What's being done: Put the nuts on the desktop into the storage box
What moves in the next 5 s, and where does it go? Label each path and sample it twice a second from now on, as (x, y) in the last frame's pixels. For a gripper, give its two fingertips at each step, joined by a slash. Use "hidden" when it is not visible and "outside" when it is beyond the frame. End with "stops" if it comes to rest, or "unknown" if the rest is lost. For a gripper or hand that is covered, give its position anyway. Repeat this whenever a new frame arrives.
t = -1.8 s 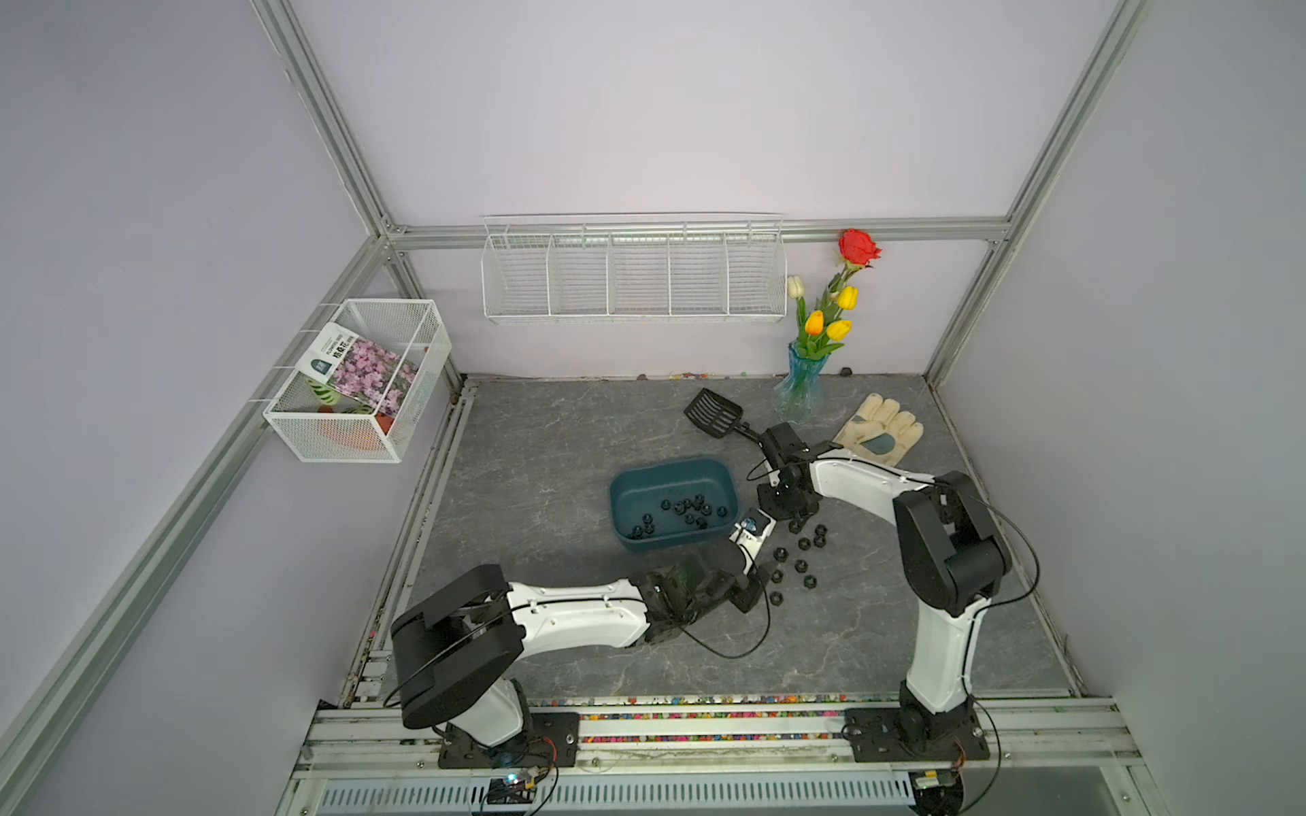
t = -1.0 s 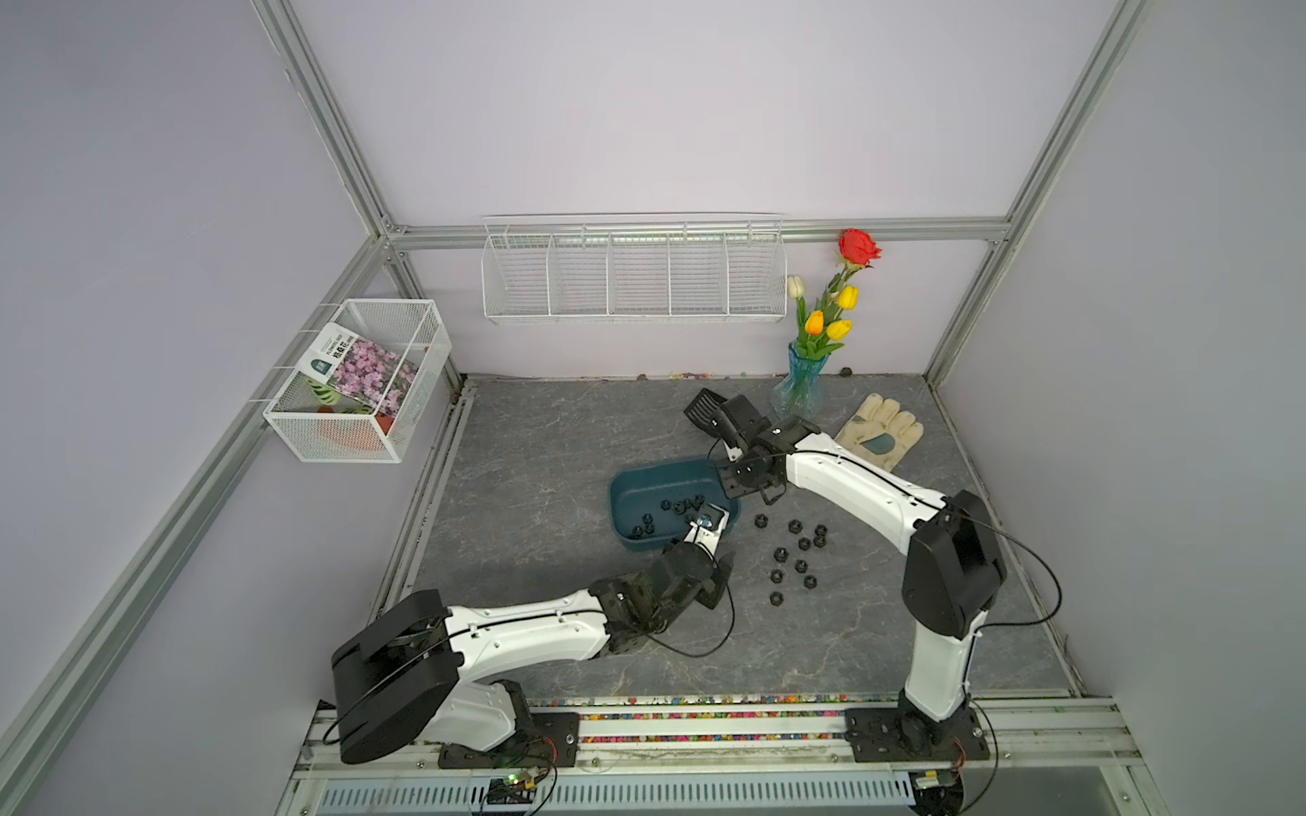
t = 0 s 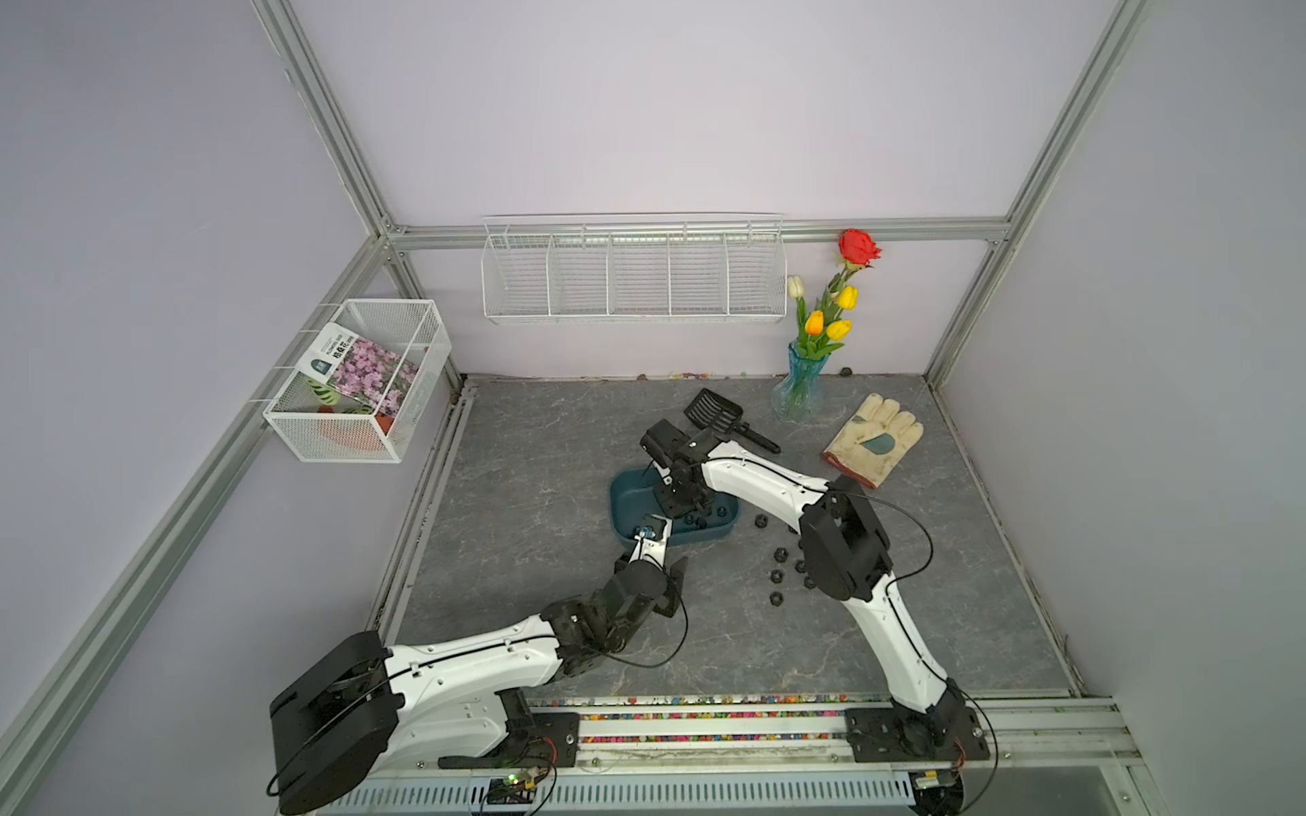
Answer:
robot's left gripper: (657, 551)/(685, 561) (660, 553)/(688, 563) (668, 549)/(695, 561) (689, 542)/(716, 557) (715, 552)/(741, 569) (718, 556)/(744, 574) (719, 558)/(745, 575) (721, 558)/(746, 575) (721, 558)/(746, 575) (703, 550)/(730, 567) (662, 542)/(691, 554)
robot's right gripper: (674, 509)/(685, 503) (670, 509)/(685, 501) (670, 506)/(689, 497) (705, 479)/(726, 471) (746, 505)/(769, 499) (752, 518)/(774, 513) (754, 525)/(775, 521) (754, 522)/(770, 519) (755, 521)/(768, 518) (738, 498)/(751, 495) (697, 498)/(709, 493)

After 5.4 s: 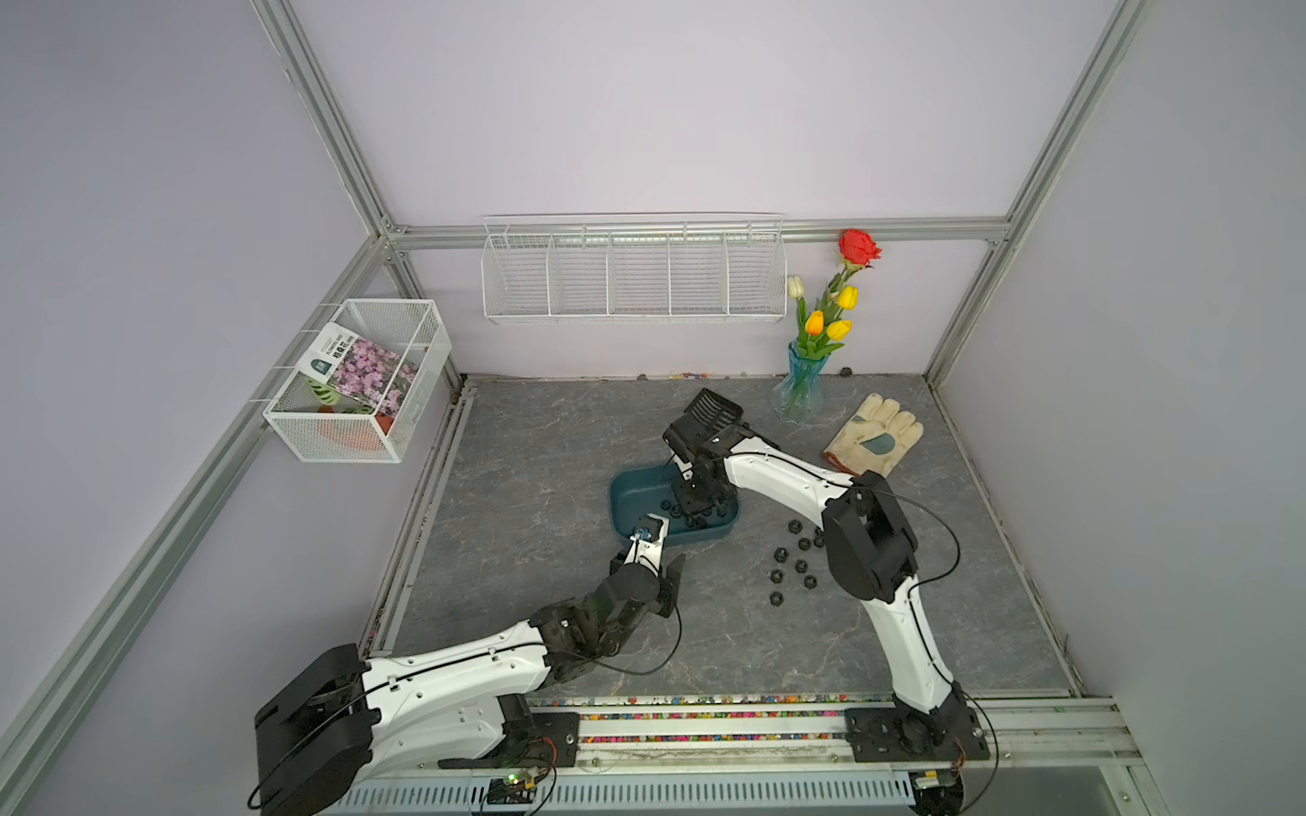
robot's left gripper: (654, 547)/(683, 558) (654, 548)/(682, 559) (655, 550)/(683, 561) (660, 549)/(688, 561) (685, 562)/(713, 579) (713, 594)/(738, 616) (713, 596)/(739, 616) (711, 596)/(738, 616) (711, 597)/(738, 617) (708, 590)/(735, 610) (686, 547)/(715, 563)
robot's right gripper: (689, 506)/(701, 501) (687, 504)/(698, 499) (684, 504)/(700, 497) (690, 506)/(709, 498) (742, 512)/(765, 504) (775, 592)/(799, 583) (762, 610)/(785, 602) (761, 600)/(782, 595) (761, 597)/(773, 594) (766, 589)/(778, 586) (747, 516)/(758, 513)

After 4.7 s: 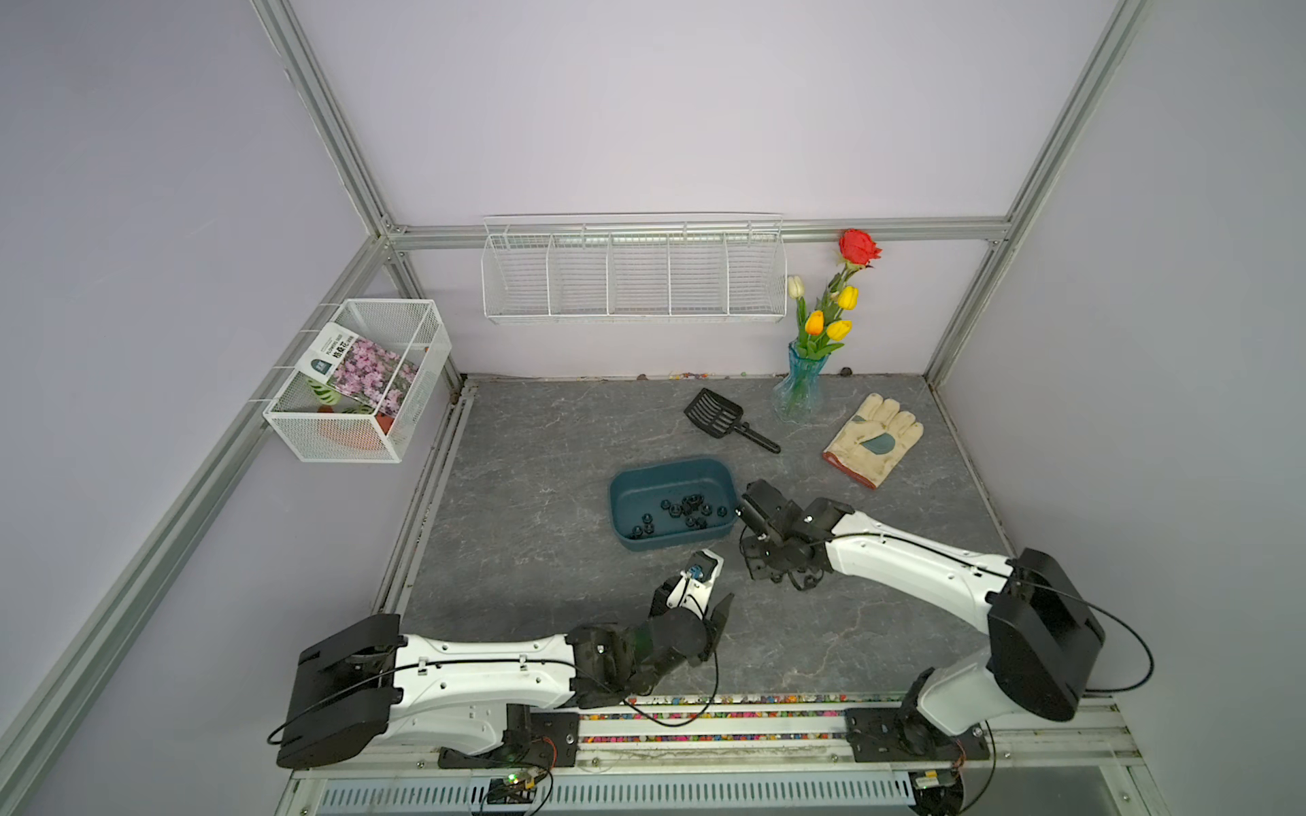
robot's left gripper: (702, 578)/(730, 596) (683, 537)/(711, 552) (680, 518)/(706, 532) (678, 511)/(703, 525) (680, 511)/(705, 525) (680, 511)/(704, 525) (696, 500)/(720, 517) (730, 518)/(754, 537) (767, 535)/(790, 554) stops
robot's right gripper: (759, 560)/(770, 557) (732, 503)/(743, 500) (701, 489)/(711, 486) (696, 490)/(705, 486) (694, 491)/(706, 487) (691, 492)/(708, 486) (716, 460)/(737, 454) (806, 541)/(830, 536) (828, 600)/(852, 600) (817, 612)/(839, 615) (816, 612)/(838, 616)

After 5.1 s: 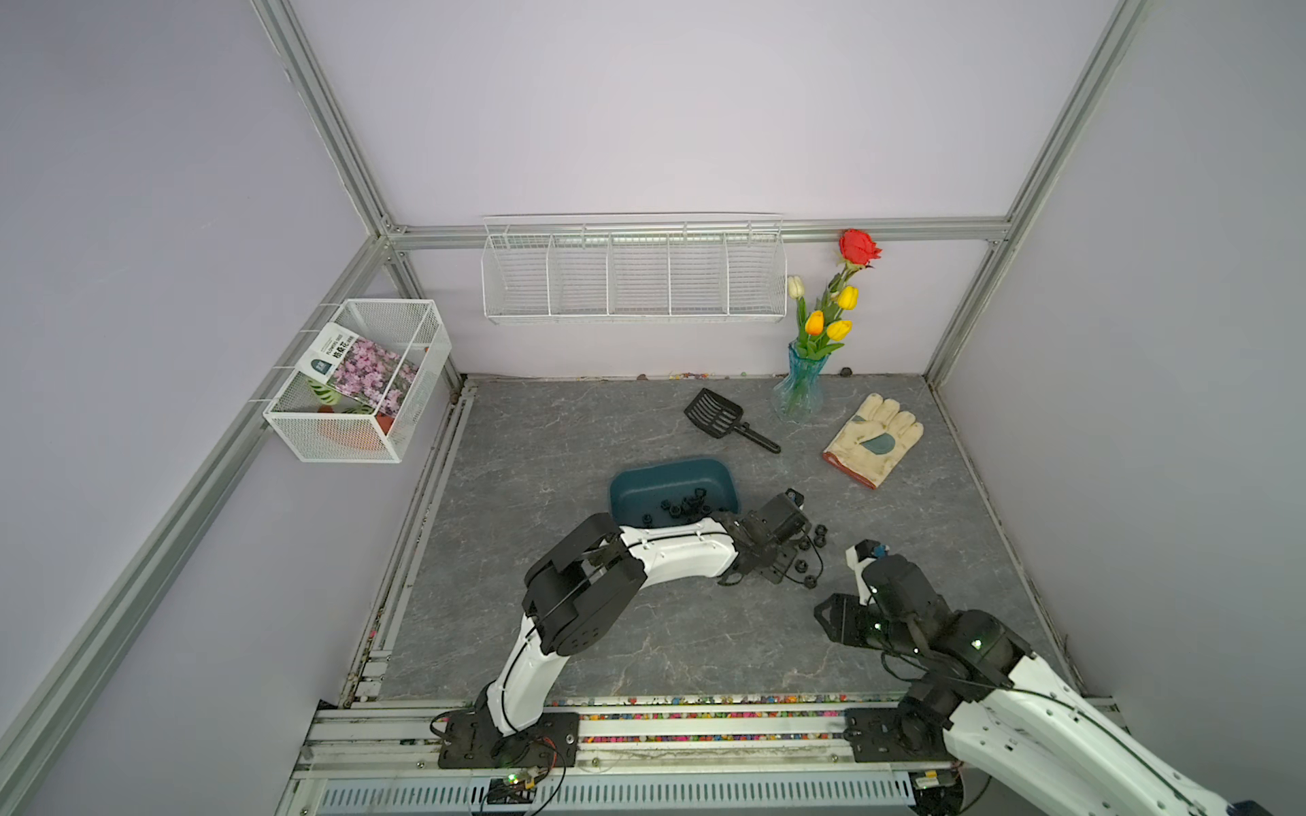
robot's left gripper: (764, 546)/(786, 561) (769, 547)/(790, 560) (777, 553)/(790, 562) (776, 551)/(786, 559) (772, 516)/(784, 523) (706, 488)/(718, 492) (655, 483)/(667, 486) (655, 500)/(666, 502) stops
robot's right gripper: (816, 612)/(838, 616) (816, 611)/(838, 615) (815, 610)/(837, 614) (816, 612)/(837, 616) (804, 597)/(825, 599) (763, 545)/(784, 544) (718, 527)/(737, 524) (700, 525)/(718, 523) stops

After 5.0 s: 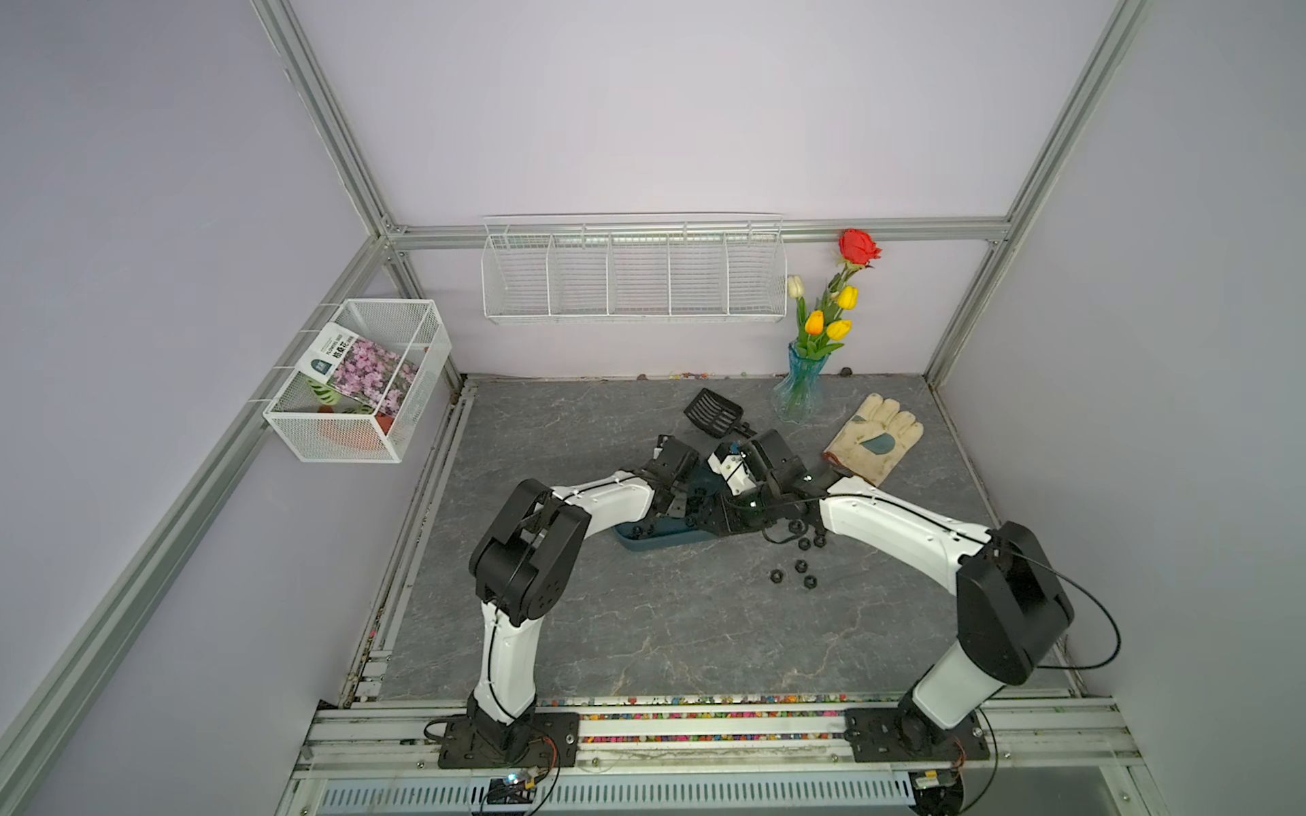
robot's left gripper: (653, 497)/(672, 500) (673, 470)/(696, 474) (725, 497)/(750, 507) (758, 558)/(780, 572) (760, 569)/(781, 583) (769, 567)/(788, 580) (767, 566)/(783, 576) (770, 569)/(780, 575) (760, 563)/(769, 569) (743, 499)/(753, 504) (678, 468)/(688, 471)
robot's right gripper: (698, 525)/(716, 523) (718, 526)/(737, 523) (777, 564)/(799, 564) (801, 604)/(825, 608) (800, 624)/(823, 628) (797, 620)/(819, 624) (797, 619)/(818, 623) (796, 618)/(818, 623) (789, 613)/(808, 617) (780, 600)/(799, 603) (741, 550)/(761, 549)

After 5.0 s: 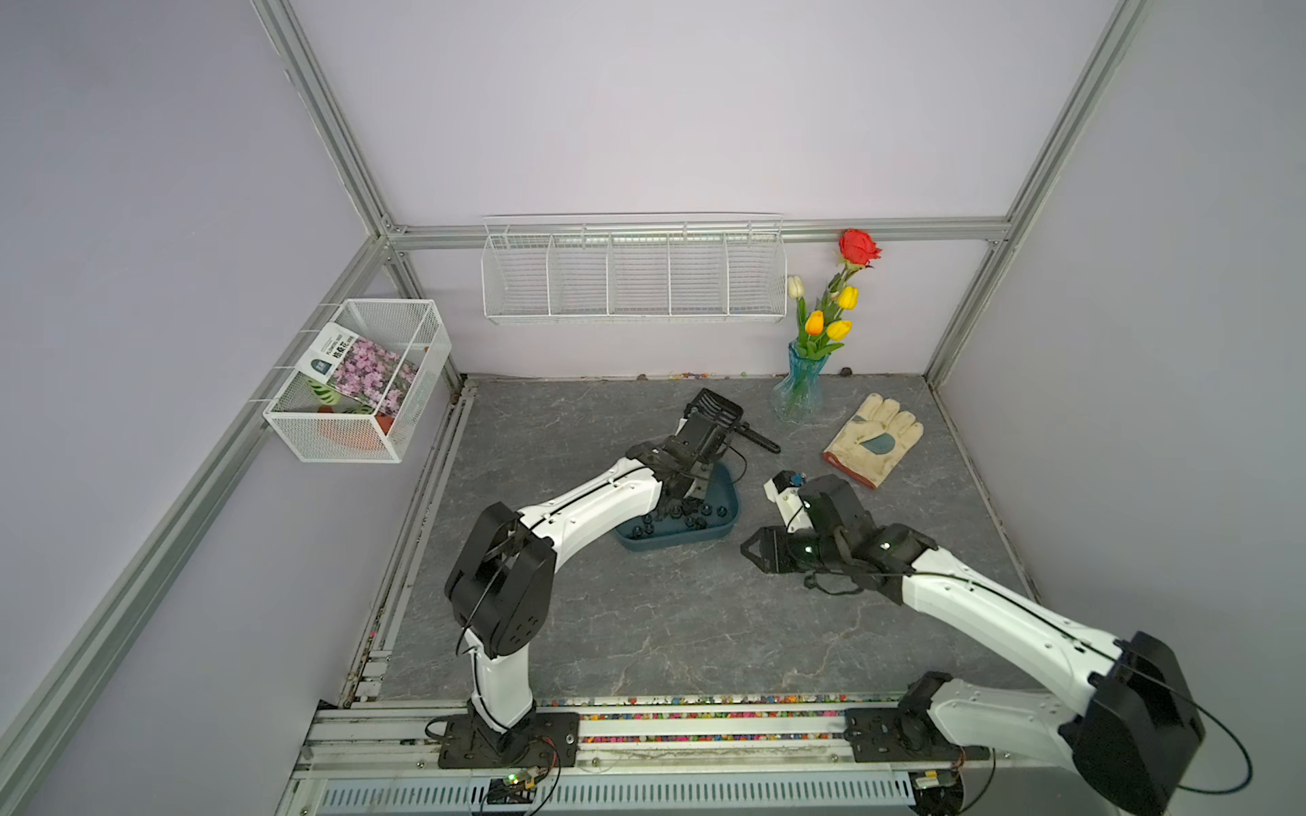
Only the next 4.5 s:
robot's left gripper: (678, 468)/(688, 471) (664, 471)/(674, 473) (663, 484)/(672, 486) (666, 484)/(675, 485) (666, 488)/(679, 489) (665, 485)/(683, 488) (702, 468)/(721, 474) (765, 480)/(785, 489) (777, 514)/(795, 523) (790, 513)/(810, 524)
robot's right gripper: (741, 550)/(761, 549) (714, 529)/(733, 526) (712, 530)/(730, 525) (711, 531)/(729, 527) (711, 531)/(729, 527) (713, 530)/(731, 525) (758, 535)/(779, 535) (796, 570)/(817, 573) (803, 588)/(824, 593) (803, 588)/(824, 594)

